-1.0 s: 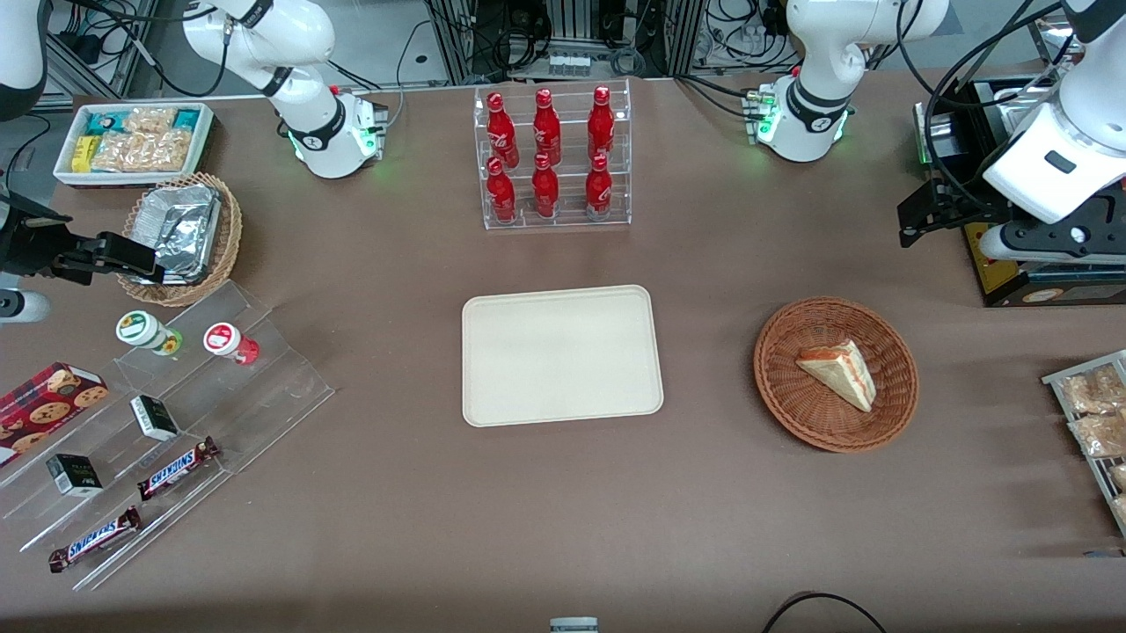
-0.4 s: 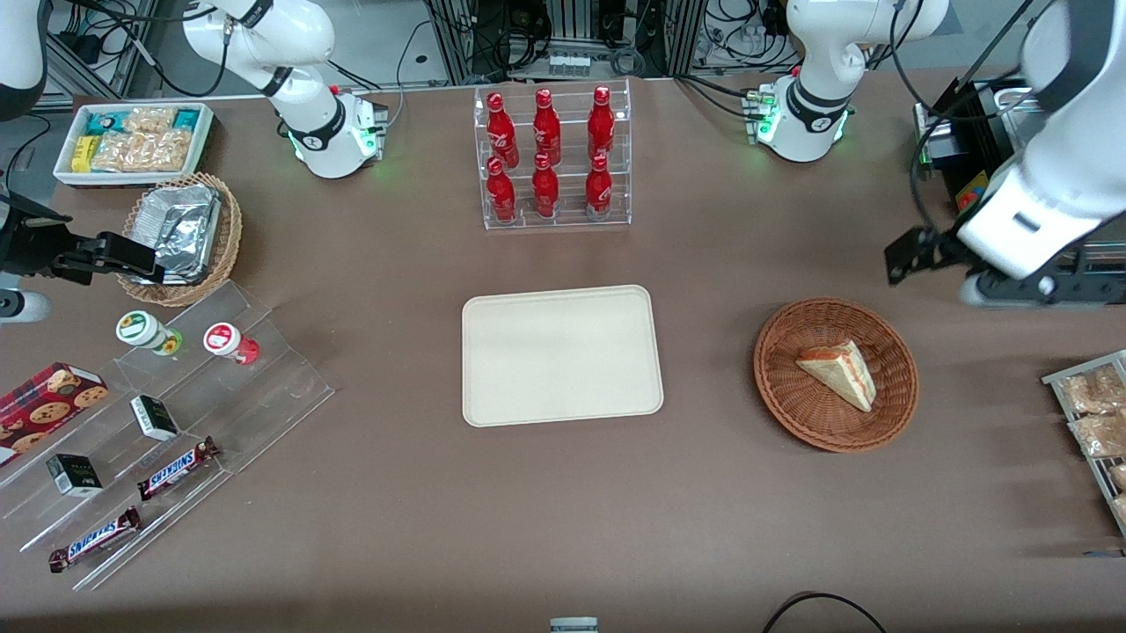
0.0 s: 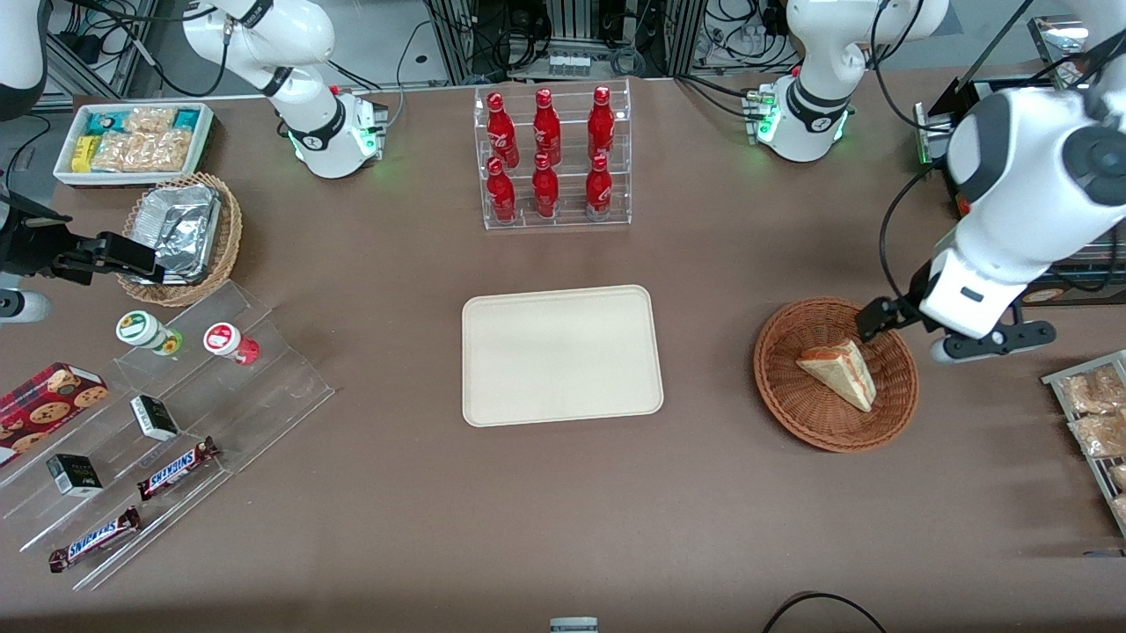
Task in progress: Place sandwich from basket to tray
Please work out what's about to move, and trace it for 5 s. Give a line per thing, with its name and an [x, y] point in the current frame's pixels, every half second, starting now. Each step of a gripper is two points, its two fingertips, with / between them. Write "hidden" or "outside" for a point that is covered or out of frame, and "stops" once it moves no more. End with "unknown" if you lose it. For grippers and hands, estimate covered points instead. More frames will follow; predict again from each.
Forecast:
triangular sandwich: [841, 373] [841, 373] [841, 373] [841, 373] [841, 375] [840, 369] [751, 363] [638, 360] [579, 360] [561, 353] [561, 353]
gripper: [864, 338]/[922, 327] [851, 363]/[894, 340] [839, 367]/[877, 340] [834, 375]/[868, 347] [829, 380]/[854, 358] [846, 367]/[855, 360] [750, 345]/[759, 343] [622, 342]/[631, 341] [576, 347]/[584, 347] [559, 343]/[567, 343] [550, 344]/[576, 345]

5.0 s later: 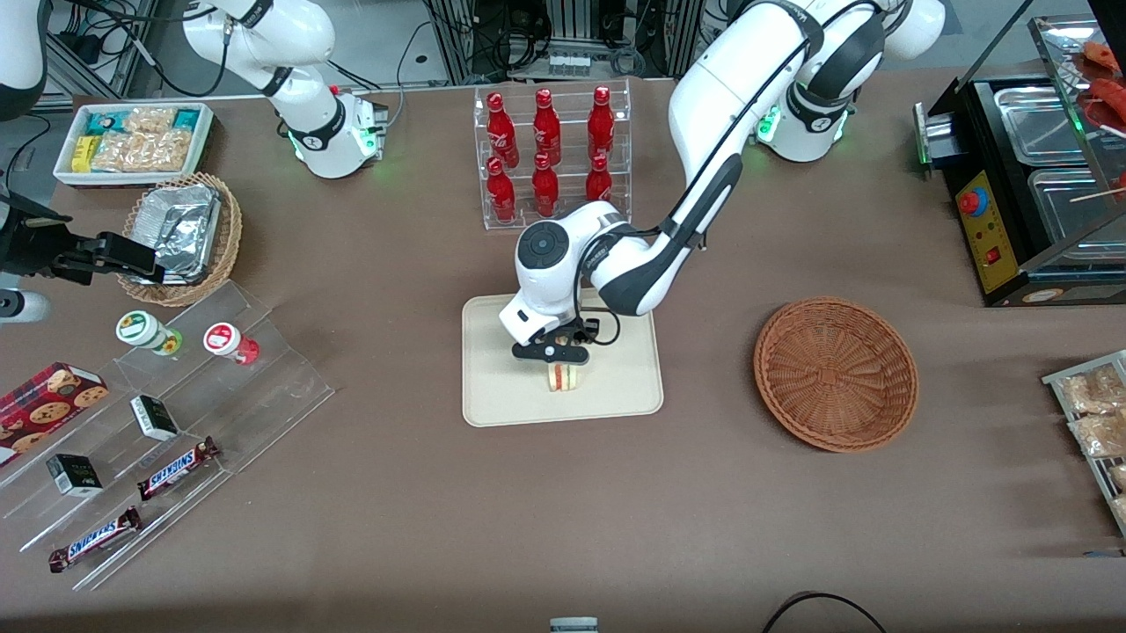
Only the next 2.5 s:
gripper: [550, 344]/[576, 345] [559, 348]/[610, 347] [672, 336]/[734, 324] [803, 298]/[873, 294] [874, 241]/[947, 242] [898, 237]/[972, 241]

